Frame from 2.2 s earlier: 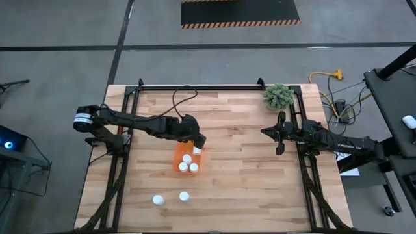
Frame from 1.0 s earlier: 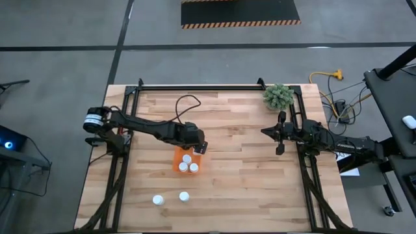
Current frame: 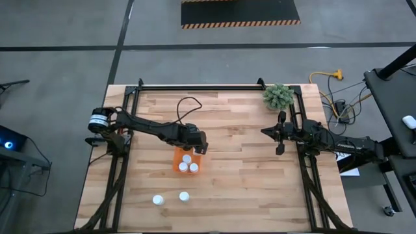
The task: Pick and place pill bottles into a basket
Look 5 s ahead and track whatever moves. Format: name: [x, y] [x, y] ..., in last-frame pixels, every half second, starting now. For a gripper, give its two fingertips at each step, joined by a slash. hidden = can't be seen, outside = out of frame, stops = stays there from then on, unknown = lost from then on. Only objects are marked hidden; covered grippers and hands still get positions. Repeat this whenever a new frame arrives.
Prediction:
white pill bottle: [197, 151] [197, 150] [198, 150] [199, 147] [201, 145] [201, 145] [198, 145] [198, 144] [198, 143] [200, 142] [201, 143]
robot's left gripper: [189, 143]/[199, 146] [192, 147]/[202, 151] [194, 147]/[199, 149] [193, 142]/[197, 145] [196, 138]/[200, 143] [197, 146]/[199, 151] [194, 142]/[195, 147] [194, 141]/[196, 146] stops
robot's right gripper: [261, 131]/[261, 131] [261, 131]/[261, 131] [261, 131]/[261, 131] [261, 130]/[261, 130] [260, 132]/[260, 131] [242, 135]/[240, 127] [219, 146]/[215, 134] [204, 149]/[201, 136] [203, 149]/[199, 138] [202, 146]/[200, 140] [204, 146]/[202, 140]

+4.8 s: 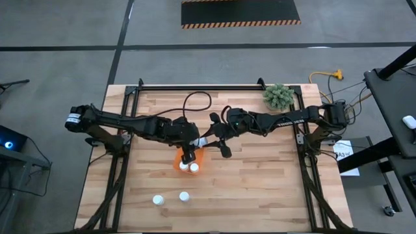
white pill bottle: [200, 142] [203, 144] [206, 147] [208, 148] [210, 145] [211, 143] [211, 141] [207, 140] hidden hidden hidden
robot's left gripper: [196, 139]/[198, 146] [197, 139]/[199, 146] [199, 142]/[200, 149] [186, 147]/[187, 154] [184, 133]/[186, 140] [184, 129]/[187, 136] [181, 127]/[183, 134] [181, 122]/[184, 129] [171, 114]/[174, 121] [172, 121]/[174, 128] [171, 121]/[173, 128]
robot's right gripper: [202, 146]/[201, 140] [205, 145]/[204, 139] [208, 145]/[206, 139] [214, 152]/[212, 146] [215, 151]/[212, 145] [215, 144]/[213, 138] [215, 143]/[213, 137] [211, 143]/[208, 137] [207, 140]/[205, 134] [205, 139]/[202, 134] [205, 142]/[202, 137]

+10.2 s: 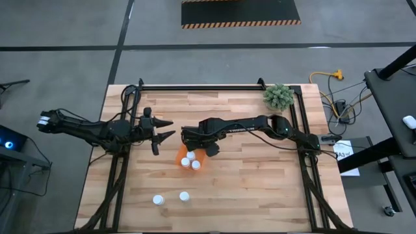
robot's left gripper: [172, 122]/[174, 129] [172, 122]/[174, 129] [172, 122]/[174, 129] [172, 122]/[174, 129] [172, 122]/[174, 129] [173, 123]/[175, 130] [174, 130]/[175, 137] [171, 135]/[171, 142] [167, 135]/[166, 142] [163, 130]/[163, 137] [163, 128]/[164, 136]
robot's right gripper: [206, 140]/[199, 142] [204, 140]/[197, 141] [203, 141]/[196, 141] [204, 142]/[192, 142] [203, 137]/[191, 133] [212, 145]/[203, 136] [210, 151]/[203, 141] [197, 164]/[191, 154] [190, 160]/[184, 148] [217, 124]/[222, 110] [220, 131]/[222, 117]

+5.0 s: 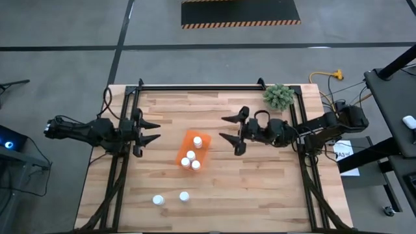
robot's left gripper: [163, 128]/[163, 136] [164, 129]/[164, 136] [163, 130]/[164, 137] [163, 130]/[164, 137] [163, 131]/[164, 138] [163, 131]/[163, 138] [163, 131]/[163, 139] [164, 134]/[164, 141] [165, 166]/[160, 172] [152, 193]/[149, 196] [149, 197]/[149, 200]
robot's right gripper: [219, 131]/[222, 117] [218, 129]/[221, 116] [238, 125]/[240, 117] [252, 129]/[252, 129] [260, 130]/[260, 130] [261, 135]/[261, 135] stops

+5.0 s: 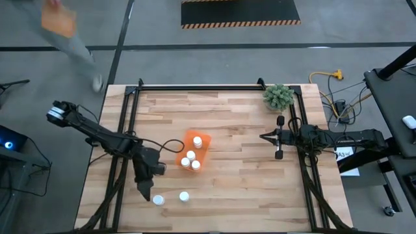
robot's left gripper: [149, 197]/[149, 200] [141, 203]/[144, 205] [143, 204]/[148, 206] [151, 196]/[157, 197] [155, 196]/[159, 198] [158, 197]/[162, 199] [158, 196]/[162, 199] [158, 197]/[162, 199] [160, 200]/[164, 202] [157, 198]/[163, 201] [155, 198]/[164, 202]

